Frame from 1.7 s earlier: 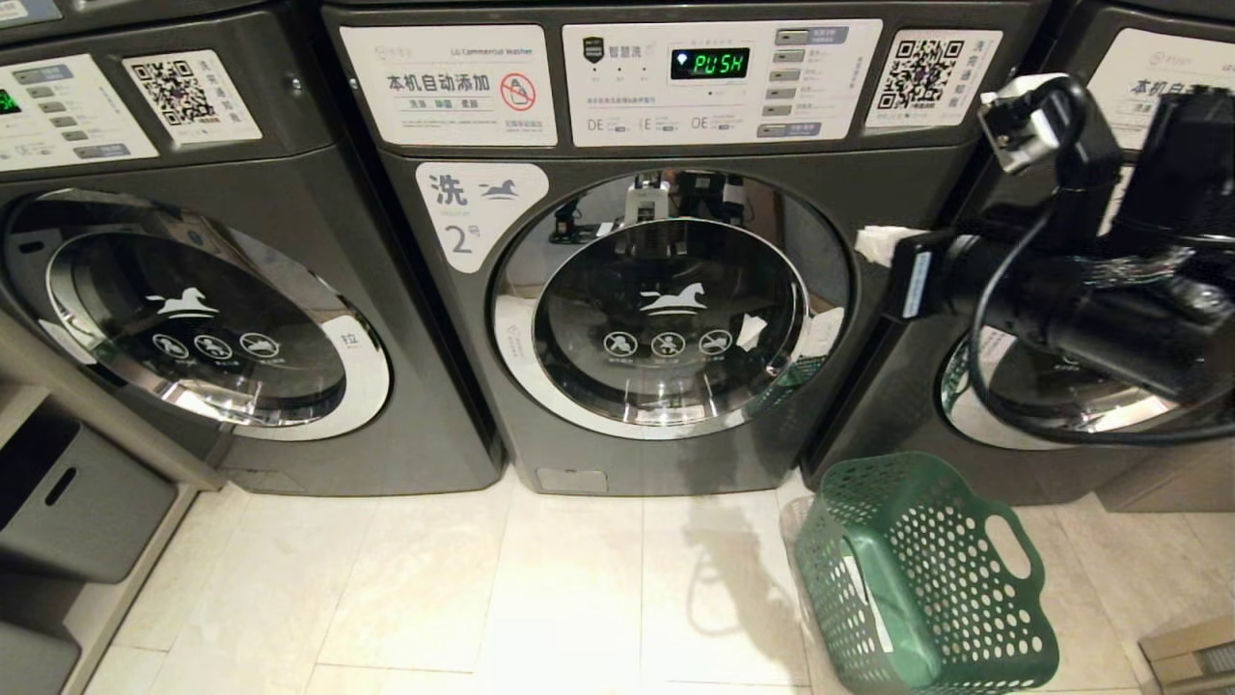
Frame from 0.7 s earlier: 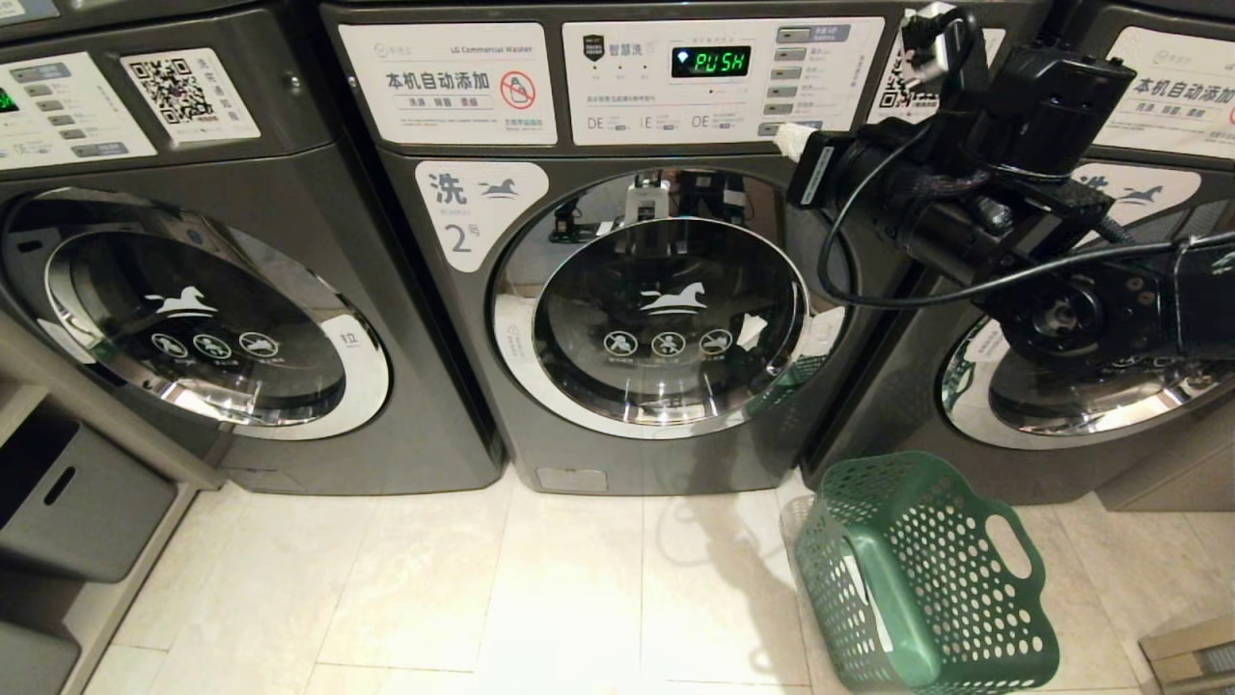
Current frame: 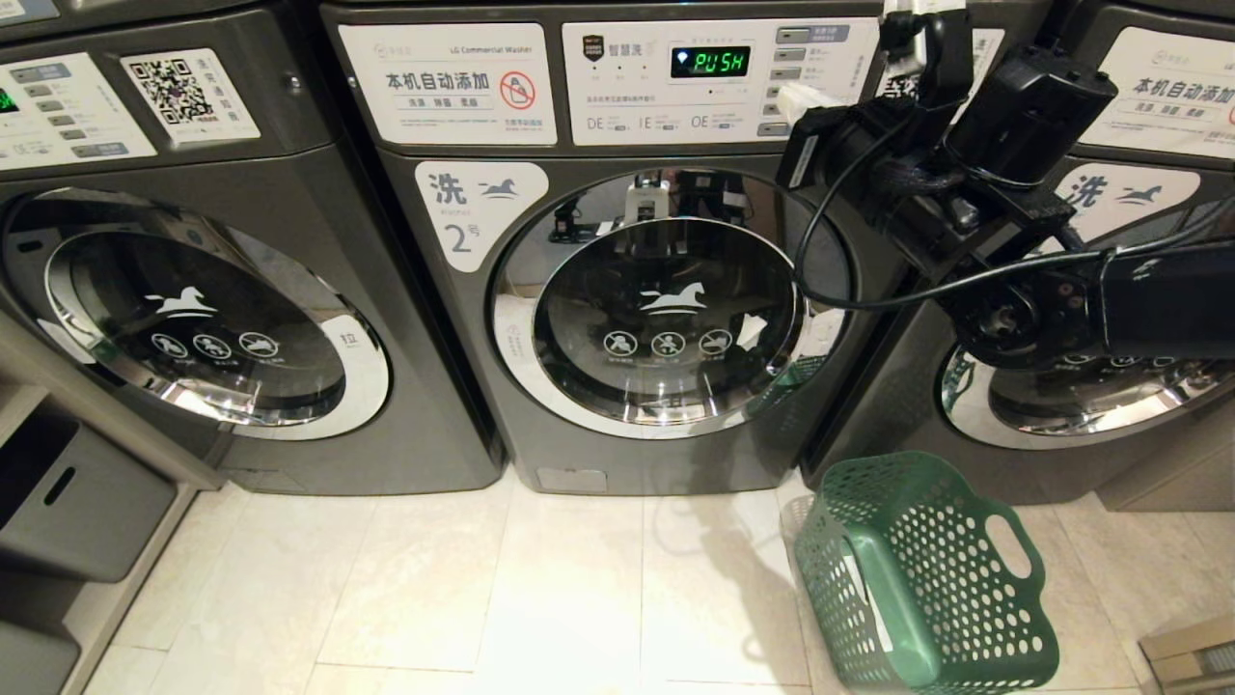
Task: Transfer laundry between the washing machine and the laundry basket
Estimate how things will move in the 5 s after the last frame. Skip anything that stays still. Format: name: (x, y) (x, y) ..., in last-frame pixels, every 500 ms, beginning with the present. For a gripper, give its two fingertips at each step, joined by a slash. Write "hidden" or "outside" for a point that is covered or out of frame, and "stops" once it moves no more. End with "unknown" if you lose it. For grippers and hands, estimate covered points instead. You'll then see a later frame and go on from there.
robot's right gripper: (786, 90)/(790, 89) (782, 93)/(785, 93) (784, 106)/(787, 106) (789, 99)/(792, 98) (784, 105)/(787, 104) (785, 112)/(788, 112) (789, 135)/(792, 134) (791, 124)/(794, 123) (789, 106)/(792, 105) stops

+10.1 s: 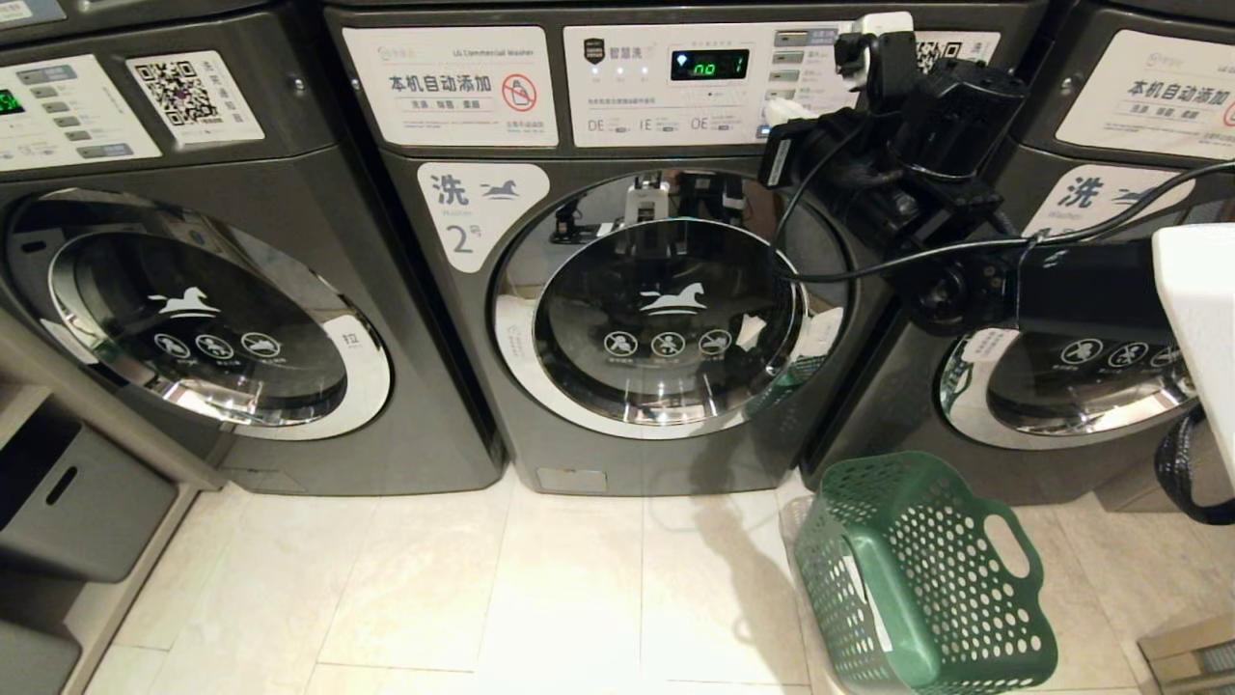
robot's right gripper: (780, 103)/(783, 103) (788, 117)/(792, 117) (785, 124)/(788, 124) (780, 117)/(783, 116) (773, 129)/(776, 129) stops

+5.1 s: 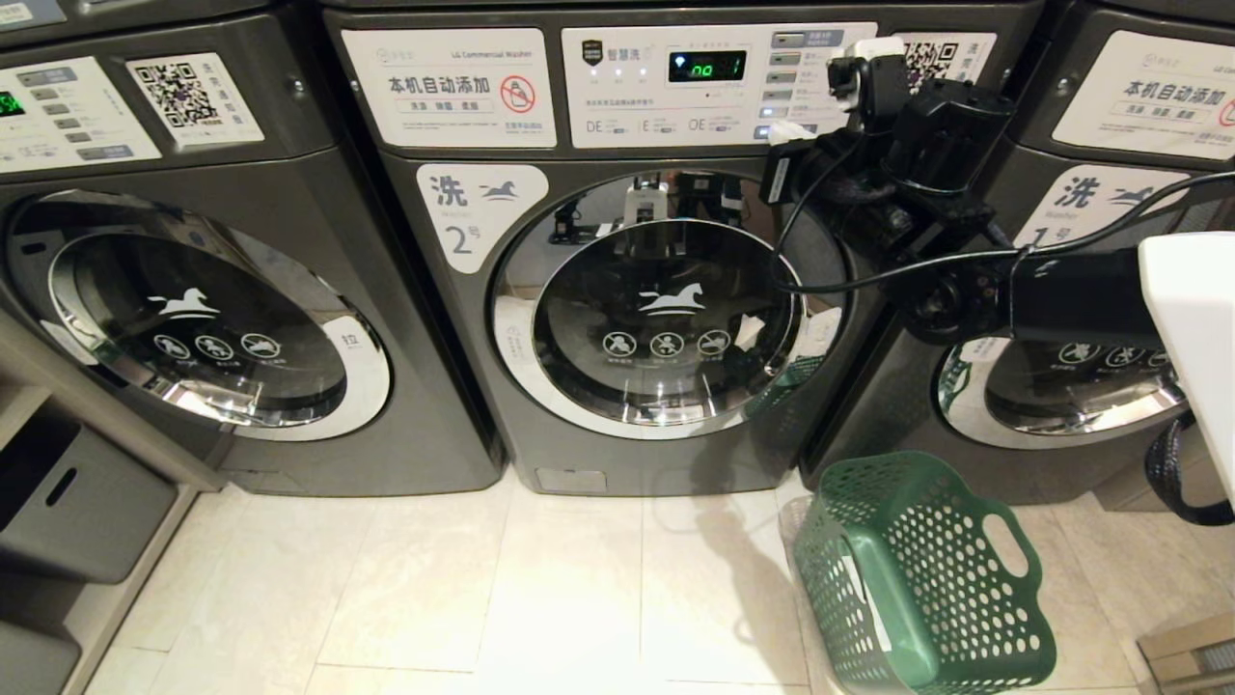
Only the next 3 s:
robot's right gripper: (776, 128)/(780, 128) (765, 139)/(768, 139) (770, 150)/(773, 150) (792, 207)/(795, 206) (887, 375)/(890, 374) (1087, 520)/(1091, 520) outside

